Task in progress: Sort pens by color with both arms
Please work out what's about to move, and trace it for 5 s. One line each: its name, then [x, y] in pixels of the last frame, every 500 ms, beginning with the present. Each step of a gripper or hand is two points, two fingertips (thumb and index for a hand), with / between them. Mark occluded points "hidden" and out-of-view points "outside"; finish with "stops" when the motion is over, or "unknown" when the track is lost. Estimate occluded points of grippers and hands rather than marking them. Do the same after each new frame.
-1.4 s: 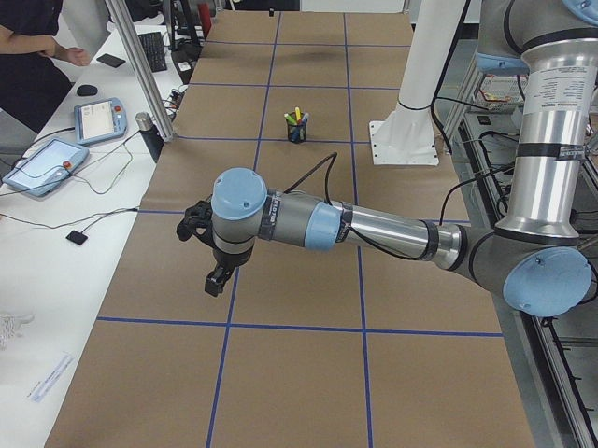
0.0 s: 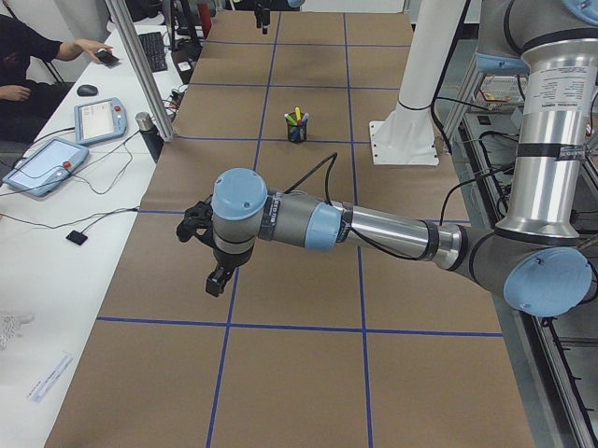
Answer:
black smartphone: [107, 58] [72, 56] [38, 54] [5, 51] hidden hidden hidden [0, 45] [0, 45] hidden hidden
hand on the right: [101, 63]/[113, 49] [72, 60]/[79, 49] [42, 58]/[44, 50] [13, 56]/[10, 51] [10, 53]/[7, 48] [8, 49]/[4, 44] stops
hand on the left: [29, 90]/[27, 96] [24, 81]/[23, 87] [18, 73]/[19, 77] [13, 64]/[15, 68] [9, 61]/[12, 64] [6, 57]/[9, 59] stops
robot's right gripper: [266, 41]/[260, 36] [281, 62]/[274, 57] [297, 83]/[290, 76] [302, 95]/[298, 87] [307, 107]/[304, 97] [310, 116]/[307, 106] [311, 118]/[306, 109] [311, 118]/[305, 110] [308, 118]/[303, 111] stops

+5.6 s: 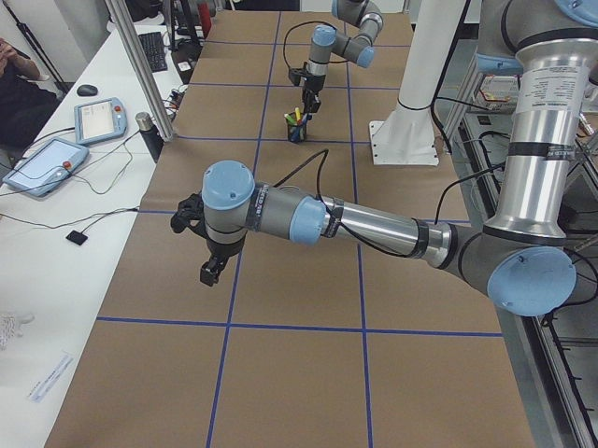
blue pen: [299, 126] [299, 126] [299, 125] [298, 118] [297, 112] [291, 101] [282, 88] [266, 87] [249, 99] [244, 110] [243, 118]
robot's left gripper: [214, 279]/[234, 250] [214, 280]/[234, 250] [214, 279]/[234, 250] [213, 279]/[234, 249] [210, 272]/[230, 242] [209, 249]/[225, 221] [213, 220]/[225, 194] [227, 187]/[234, 163] [245, 163]/[249, 140] [252, 150]/[255, 127] [252, 148]/[255, 126]
robot's right gripper: [309, 120]/[306, 116] [309, 120]/[306, 116] [307, 119]/[306, 117] [306, 119]/[305, 117] [305, 109]/[304, 107] [304, 85]/[303, 84] [301, 68]/[300, 67] [273, 76]/[273, 74] [256, 95]/[256, 92] [248, 105]/[248, 103] [250, 109]/[250, 107]

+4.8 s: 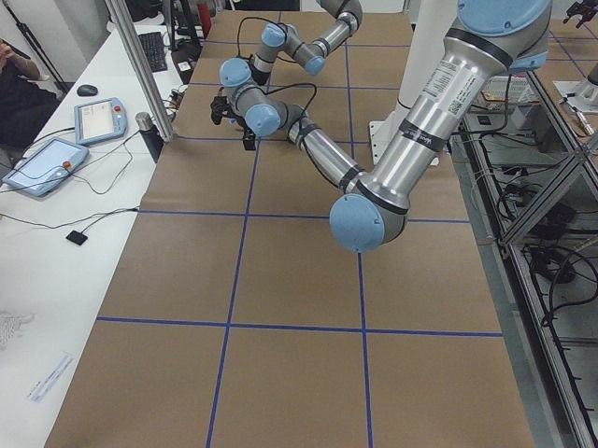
blue pen: [241, 116] [246, 121] [248, 124] stops
robot's left gripper: [253, 149]/[256, 127] [252, 148]/[255, 126] [255, 144]/[258, 122] [263, 140]/[266, 119] [279, 139]/[282, 119] [292, 133]/[295, 114] [294, 129]/[297, 112] [295, 128]/[297, 116] [296, 127]/[297, 119] stops
robot's right gripper: [248, 107]/[248, 105] [253, 112]/[253, 107] [264, 107]/[263, 97] [273, 86]/[273, 74] [271, 78]/[272, 65] stops

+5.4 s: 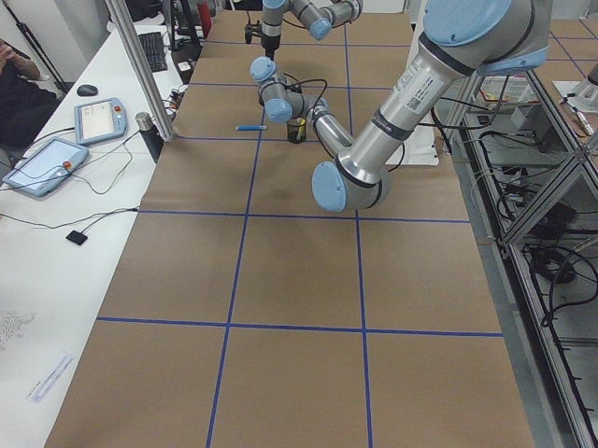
white marker with red cap: [294, 119] hidden hidden hidden [238, 112] [237, 116] [242, 119] [248, 128] [252, 133] stops
robot's left gripper: [304, 115]/[304, 110] [288, 106]/[288, 102] [263, 107]/[263, 102] [247, 106]/[247, 102] [246, 108]/[245, 104] [244, 114]/[244, 110] [247, 118]/[247, 114] [252, 120]/[253, 115] [251, 120]/[252, 109] [235, 127]/[238, 115] [234, 146]/[237, 133]
robot's right gripper: [269, 77]/[269, 64] [269, 77]/[269, 64] [269, 78]/[270, 65] [269, 78]/[270, 65] [269, 78]/[270, 64] [269, 78]/[270, 64] [269, 78]/[270, 65] [269, 78]/[270, 65] [269, 77]/[269, 64] [265, 82]/[267, 69] [268, 92]/[268, 81]

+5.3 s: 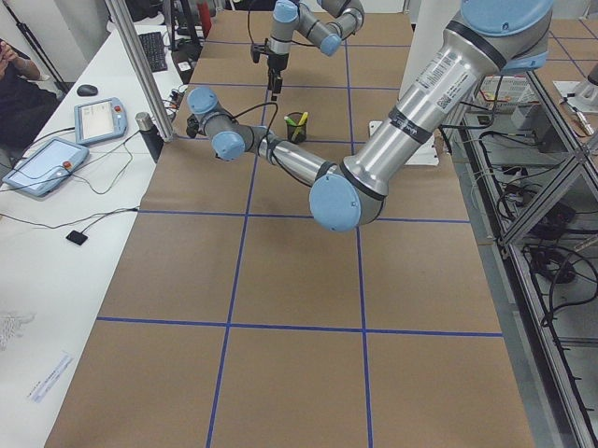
hand on the right: [6, 50]/[1, 46] [6, 50]/[1, 46] [6, 50]/[1, 46] [6, 50]/[1, 46] [6, 51]/[1, 47] [6, 52]/[1, 48] [7, 53]/[0, 52] [13, 63]/[5, 65] [10, 57]/[3, 63] [6, 50]/[1, 59] [4, 49]/[0, 59]
hand on the left: [2, 57]/[7, 61] [2, 57]/[7, 61] [2, 57]/[7, 61] [2, 57]/[7, 61] [2, 58]/[7, 61] [2, 59]/[6, 62] [0, 63]/[4, 65] [9, 68]/[15, 71] outside outside outside
robot's left gripper: [232, 157]/[236, 144] [232, 171]/[237, 158] stops
robot's right gripper: [273, 100]/[271, 90] [280, 111]/[275, 100] [280, 122]/[275, 111] [281, 123]/[277, 114] [285, 121]/[280, 112] [287, 122]/[283, 114] [288, 123]/[284, 115] stops

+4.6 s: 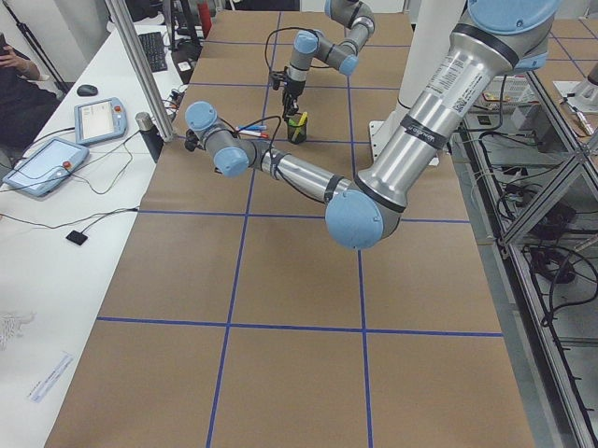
green pen: [296, 126] [296, 120] [295, 113] [284, 99] [264, 107] [261, 116] [260, 122] [259, 126] hidden hidden hidden
robot's left gripper: [231, 171]/[236, 158] [232, 172]/[237, 159] [232, 171]/[237, 158] [232, 169]/[237, 156] [232, 170]/[237, 157] [233, 171]/[238, 158] [233, 171]/[238, 158] [235, 170]/[239, 157] [235, 169]/[240, 156] [236, 169]/[241, 156] [242, 161]/[245, 148]
robot's right gripper: [286, 122]/[285, 119] [286, 121]/[285, 118] [285, 108]/[284, 106] [274, 93]/[273, 91] [254, 100]/[254, 98] [246, 109]/[246, 107] [250, 118]/[251, 115] [249, 122]/[249, 119] [248, 125]/[249, 123] [249, 128]/[250, 123] [248, 119]/[248, 109]

